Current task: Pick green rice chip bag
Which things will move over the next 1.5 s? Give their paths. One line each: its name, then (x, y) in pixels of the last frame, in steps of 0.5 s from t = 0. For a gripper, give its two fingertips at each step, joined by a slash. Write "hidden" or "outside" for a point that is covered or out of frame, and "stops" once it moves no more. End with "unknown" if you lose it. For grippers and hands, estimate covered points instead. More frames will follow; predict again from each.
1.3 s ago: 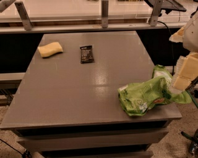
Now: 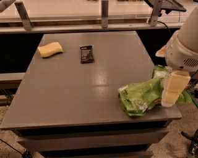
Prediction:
green rice chip bag: (152, 93) (149, 94) (148, 99) (147, 99)
robot gripper: (166, 105)/(156, 55) (155, 108)/(148, 71) (148, 112)/(142, 84) (146, 112)/(142, 86)

